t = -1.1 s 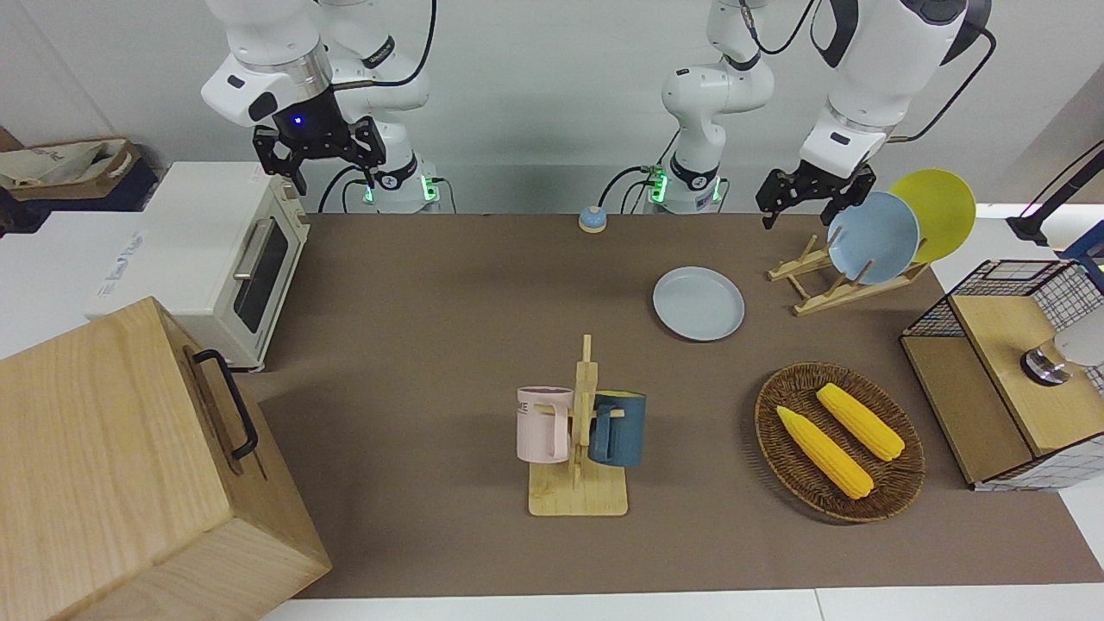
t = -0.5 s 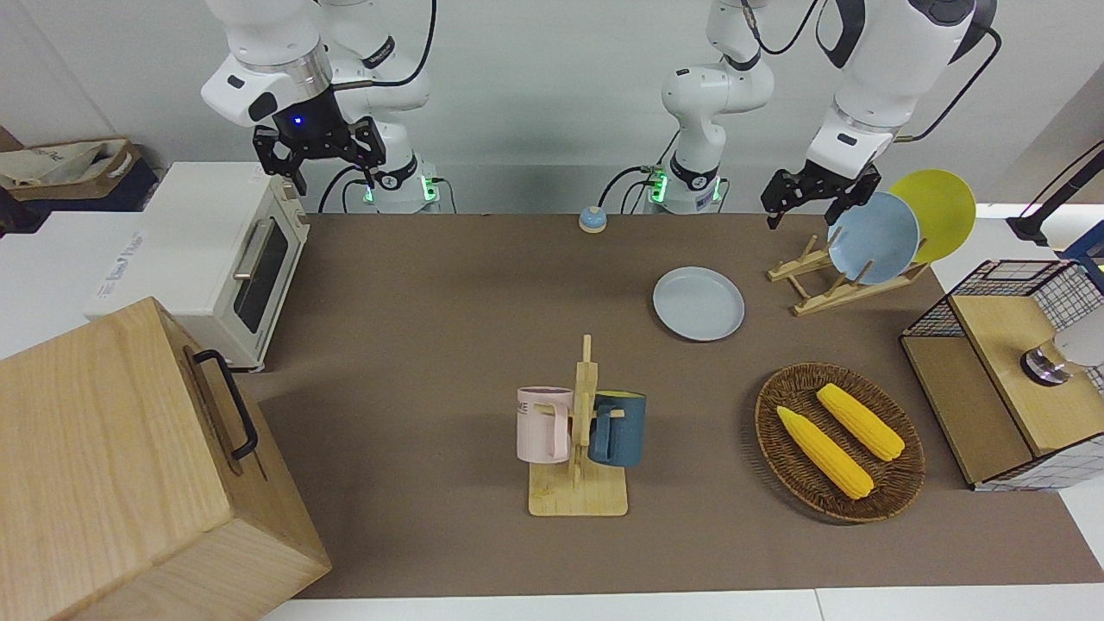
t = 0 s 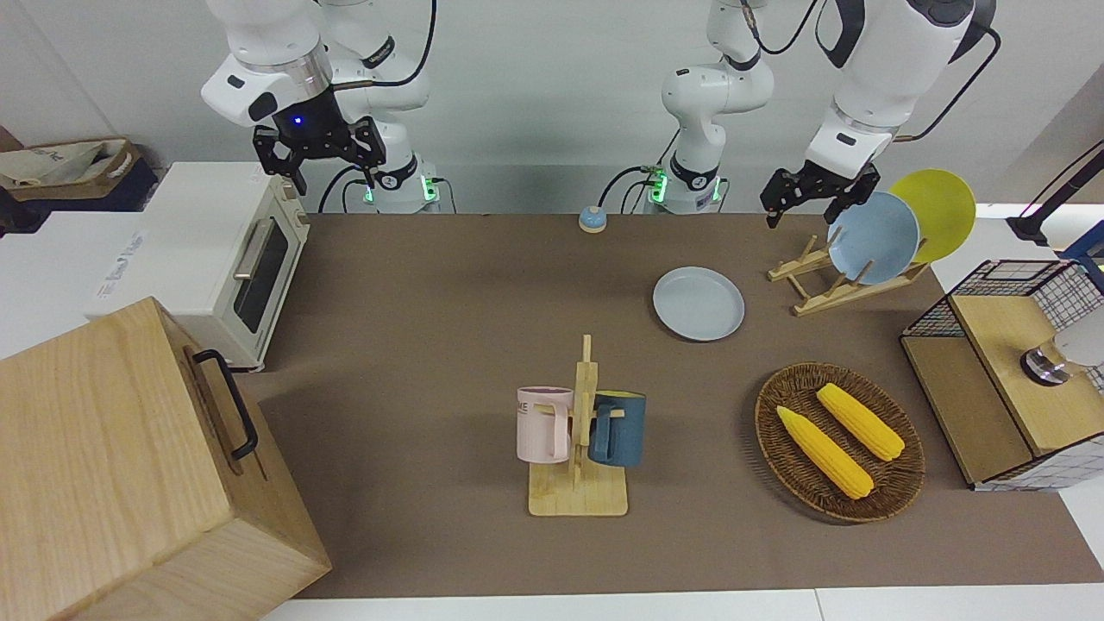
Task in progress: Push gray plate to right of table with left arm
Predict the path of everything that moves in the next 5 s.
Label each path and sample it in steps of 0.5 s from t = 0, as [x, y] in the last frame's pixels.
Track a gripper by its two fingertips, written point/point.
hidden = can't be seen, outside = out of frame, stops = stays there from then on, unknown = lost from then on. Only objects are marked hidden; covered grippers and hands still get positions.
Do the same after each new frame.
gray plate: [699, 304] [699, 304] [699, 304] [699, 304] [699, 304] [698, 304] [697, 304] [697, 304] [688, 305] [660, 308] [618, 310]
robot's left gripper: [772, 224]/[825, 220] [782, 222]/[833, 218] [765, 243]/[809, 239] [745, 268]/[785, 263] [720, 295]/[757, 289] [731, 304]/[737, 302] [733, 303]/[737, 302] [733, 303]/[737, 302] [731, 303]/[734, 302] [698, 302]/[702, 301] [652, 301]/[655, 300]

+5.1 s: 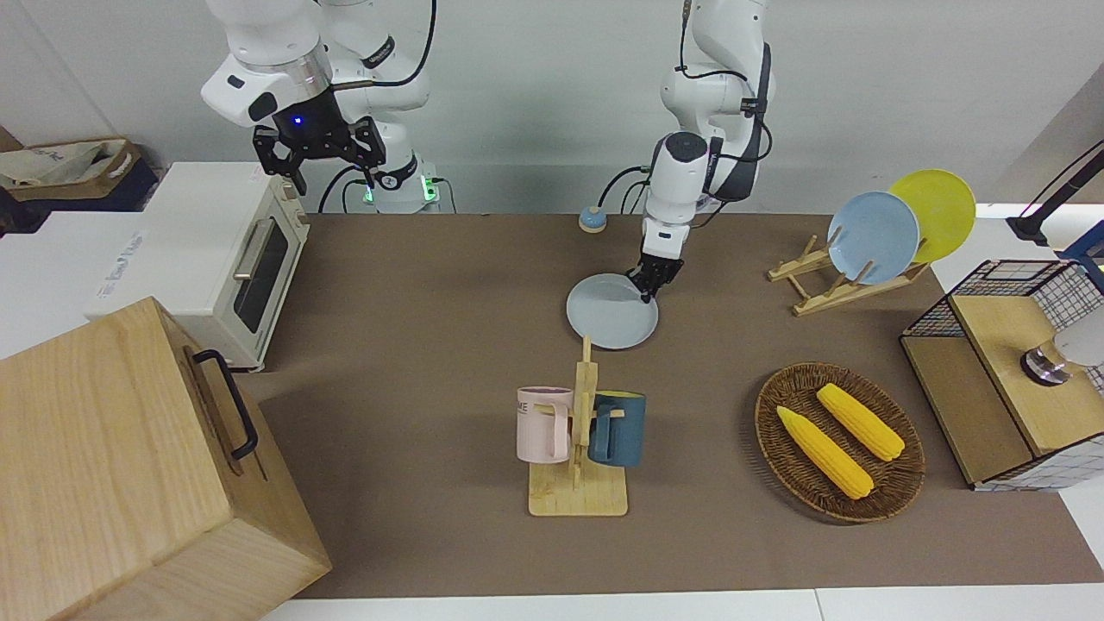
gray plate: [612, 310] [575, 313] [543, 317] [523, 320] [513, 322] stops
robot's left gripper: [645, 301]/[648, 299] [607, 301]/[610, 299] [575, 303]/[578, 301] [550, 303]/[553, 301] [544, 305]/[550, 301] [540, 314]/[571, 296] [557, 305]/[595, 288] [614, 280]/[657, 267] [692, 261]/[740, 252] [747, 236]/[797, 228] [751, 224]/[804, 218]

